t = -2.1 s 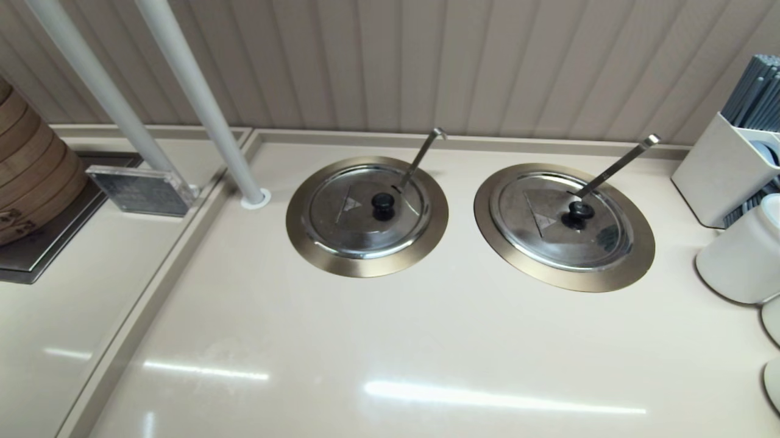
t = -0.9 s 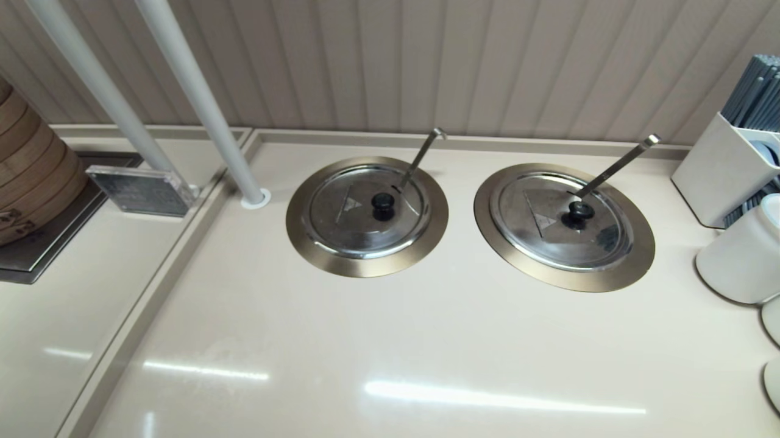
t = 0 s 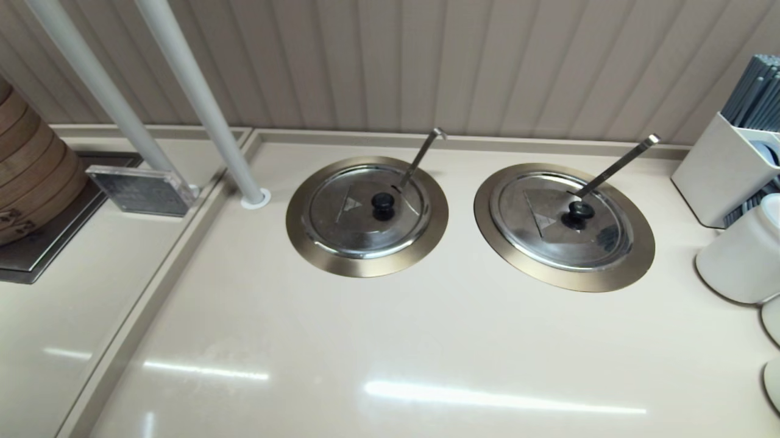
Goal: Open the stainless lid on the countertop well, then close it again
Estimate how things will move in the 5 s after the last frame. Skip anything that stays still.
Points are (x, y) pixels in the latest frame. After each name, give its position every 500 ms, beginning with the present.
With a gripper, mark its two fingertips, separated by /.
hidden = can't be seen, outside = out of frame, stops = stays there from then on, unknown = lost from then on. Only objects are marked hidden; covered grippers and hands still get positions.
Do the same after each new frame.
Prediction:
robot's left gripper: outside (173, 168)/(175, 168) (277, 153)/(279, 153) (311, 172)/(337, 172) (335, 182)/(381, 179) (347, 202)/(396, 199) (349, 203)/(399, 199) (341, 198)/(390, 193) (344, 203)/(392, 200) (341, 202)/(389, 201) (332, 197)/(381, 195)

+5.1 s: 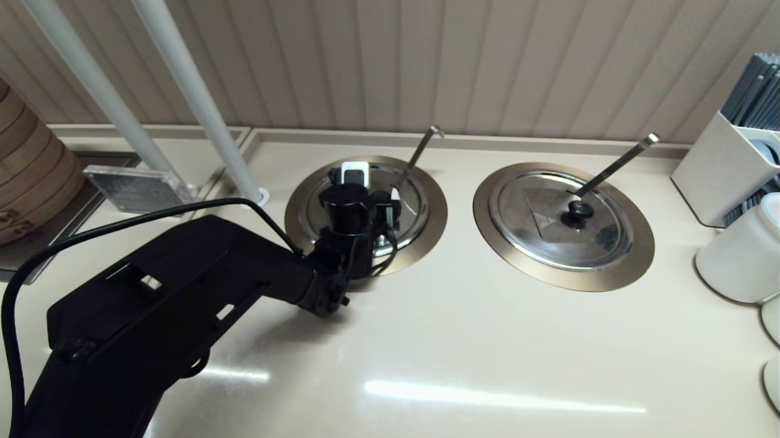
hinged stainless lid with black knob: (369, 203) (363, 197) (356, 191) (347, 189) (341, 187) (340, 187) hidden hidden (330, 187) (322, 190) (315, 193)
robot's left gripper: (332, 196)/(381, 194) (322, 184)/(374, 180) (300, 168)/(353, 163) (286, 160)/(340, 154) (268, 152)/(324, 146) (245, 122)/(306, 113) (313, 141)/(370, 123) (331, 169)/(388, 160) (310, 166)/(366, 158) (303, 156)/(361, 146) (334, 174)/(388, 172)

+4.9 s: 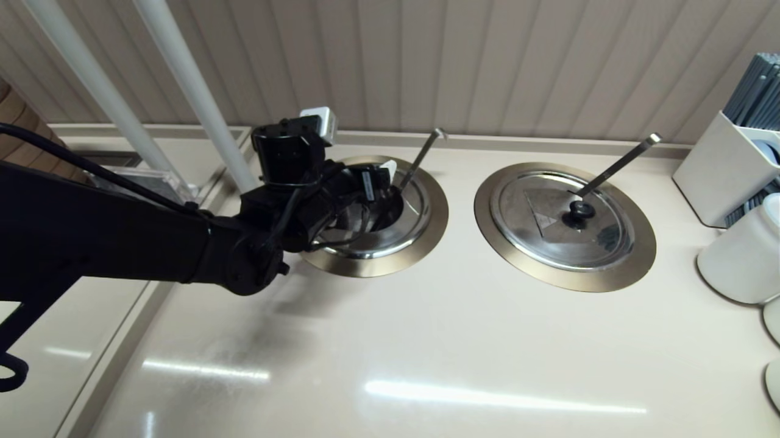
steel ladle with hooked handle: (409, 173) (409, 173) (409, 173) (409, 173) (409, 173) (409, 173) (409, 171) (407, 167) (405, 164) (394, 163) (381, 157)
robot's left gripper: (330, 172)/(385, 169) (364, 167)/(416, 170) (380, 176)/(431, 182) (388, 175)/(436, 180) (389, 181)/(436, 186) (394, 180)/(424, 183) (407, 179)/(411, 179) (406, 172)/(409, 172) (403, 174)/(406, 174) (390, 180)/(393, 180) (380, 164)/(383, 164)

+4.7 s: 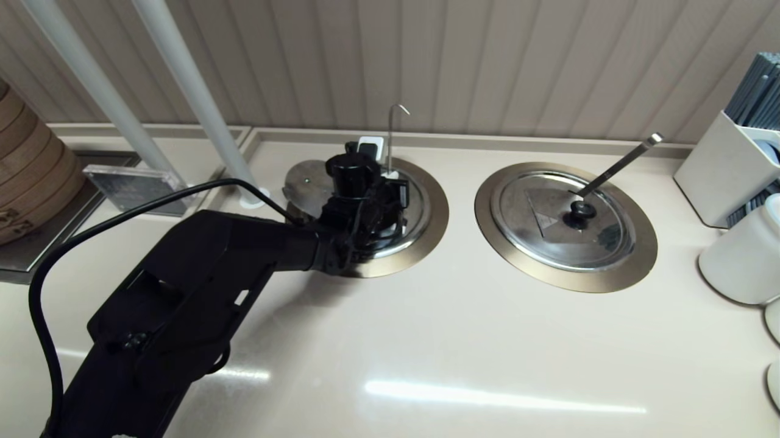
steel ladle with hooked handle: (389, 163) (377, 154) (371, 147) (365, 151) (360, 148) (367, 150) (374, 155) (373, 154) (372, 154) (373, 157) (371, 161)
robot's left gripper: (388, 177)/(390, 177) (375, 157)/(378, 157) (373, 150)/(375, 150) (370, 163)/(373, 163) (350, 144)/(353, 144) (370, 148)/(372, 148) (365, 164)/(368, 164) (355, 150)/(357, 150) (375, 161)/(378, 161) (361, 165)/(363, 165) (365, 162)/(367, 163)

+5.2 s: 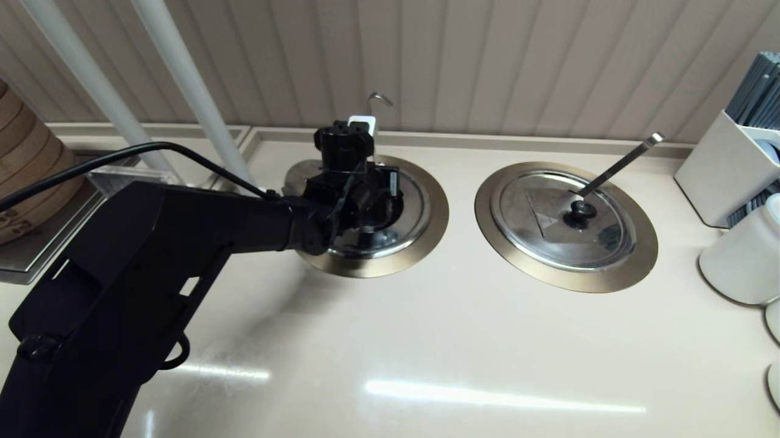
steel ladle with hooked handle: (370, 162) (377, 163) (383, 162) (388, 162) (393, 162) (398, 162) stops
robot's left gripper: (374, 169)/(376, 169) (381, 170)/(384, 170) (387, 171)/(389, 171) (373, 168)/(401, 170) (363, 171)/(405, 173) (347, 181)/(395, 179) (285, 173)/(336, 155) (255, 189)/(302, 162) (269, 197)/(313, 172) (274, 200)/(317, 175) (281, 196)/(322, 169)

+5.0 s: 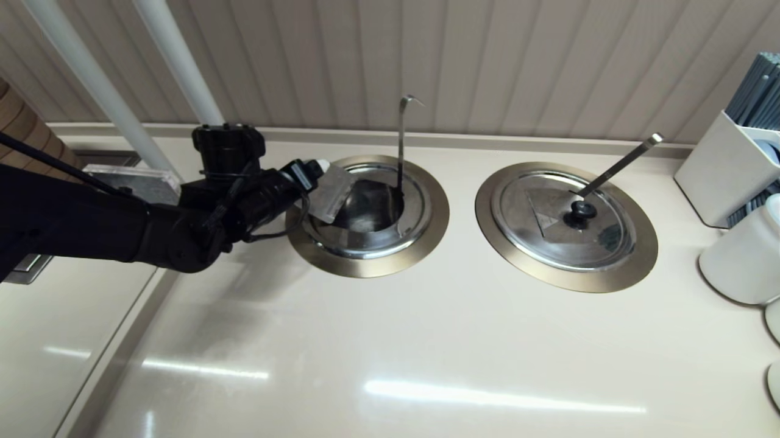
hinged stainless lid with black knob: (324, 189) (327, 187) (333, 186) (352, 194) (370, 205) stops
robot's left gripper: (281, 196)/(322, 169) (289, 193)/(330, 165) (303, 189)/(347, 161) (323, 199)/(369, 173) (333, 200)/(381, 174) (323, 187)/(373, 160) (305, 188)/(338, 181) (162, 206)/(165, 206) outside outside outside

